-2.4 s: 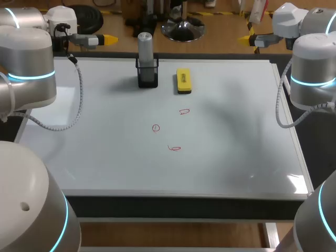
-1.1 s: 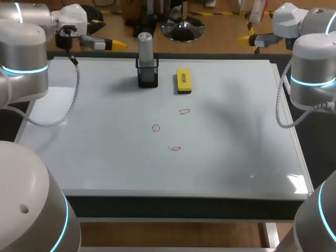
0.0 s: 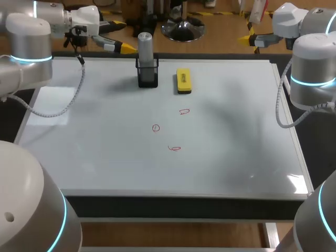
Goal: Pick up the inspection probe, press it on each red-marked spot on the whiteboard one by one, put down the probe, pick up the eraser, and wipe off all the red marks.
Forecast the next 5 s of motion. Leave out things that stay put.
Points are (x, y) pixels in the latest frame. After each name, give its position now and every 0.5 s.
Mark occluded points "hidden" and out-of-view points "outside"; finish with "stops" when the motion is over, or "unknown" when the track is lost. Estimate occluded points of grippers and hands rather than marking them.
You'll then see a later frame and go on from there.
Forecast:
grey cylindrical inspection probe: (146, 58) (146, 58) (146, 58) (146, 58) (146, 58) (146, 56) (146, 52) (144, 43) (142, 31) (136, 24) (115, 29)
robot's left gripper: (131, 36) (139, 37) (144, 41) (151, 43) (153, 45) (153, 46) (152, 43) (154, 33) (154, 22) (145, 12) (123, 16)

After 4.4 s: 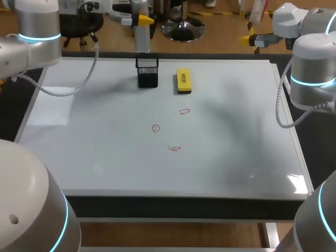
grey cylindrical inspection probe: (141, 23) (119, 28) (98, 36) (82, 49) (76, 54) (73, 57) stops
robot's left gripper: (148, 13) (128, 15) (104, 26) (88, 38) (82, 43) (79, 47) stops
robot's right gripper: (254, 28) (254, 28) (254, 28) (254, 28) (254, 28) (254, 28) (254, 28) (235, 43) (226, 46) (220, 47) (220, 44)

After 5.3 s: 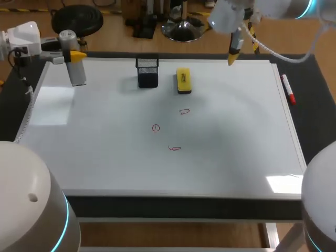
yellow whiteboard eraser: (184, 81) (184, 81) (184, 81) (184, 81) (184, 81) (184, 81) (188, 80) (201, 76) (228, 79) (251, 87) (259, 92)
robot's right gripper: (217, 49) (203, 66) (195, 75) (189, 78) (185, 81) (186, 81) (185, 78) (203, 74) (231, 77) (255, 87) (259, 90)

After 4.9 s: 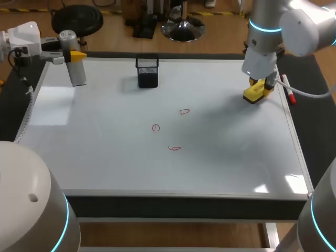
grey cylindrical inspection probe: (73, 58) (73, 58) (76, 60) (85, 67) (108, 84) (131, 95) (146, 101) (151, 106) (154, 106) stops
robot's left gripper: (79, 47) (79, 47) (79, 47) (90, 56) (115, 74) (138, 85) (154, 92) (159, 97) (162, 97) stops

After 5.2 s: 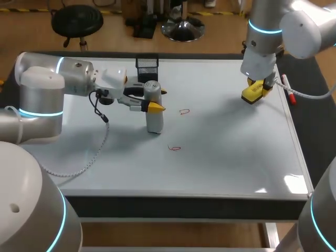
grey cylindrical inspection probe: (154, 107) (148, 103) (125, 98) (95, 98) (69, 102) (53, 107) stops
yellow whiteboard eraser: (257, 92) (257, 92) (257, 92) (257, 92) (257, 92) (257, 92) (257, 92) (253, 93) (224, 102) (194, 113) (169, 120)
robot's left gripper: (162, 98) (158, 94) (134, 87) (102, 87) (73, 90) (56, 94) stops
robot's right gripper: (258, 90) (258, 90) (258, 90) (258, 90) (258, 90) (258, 90) (258, 90) (257, 90) (226, 100) (193, 112) (168, 118)

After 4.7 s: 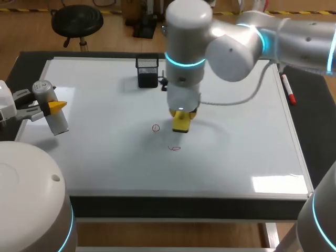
yellow whiteboard eraser: (182, 117) (161, 122) (153, 122) (155, 124) (163, 123) (171, 119) (178, 108) (210, 95) (243, 93) (263, 95) (267, 96)
robot's right gripper: (183, 115) (161, 119) (153, 120) (154, 121) (165, 121) (171, 119) (178, 106) (212, 92) (245, 92) (266, 96) (268, 96)

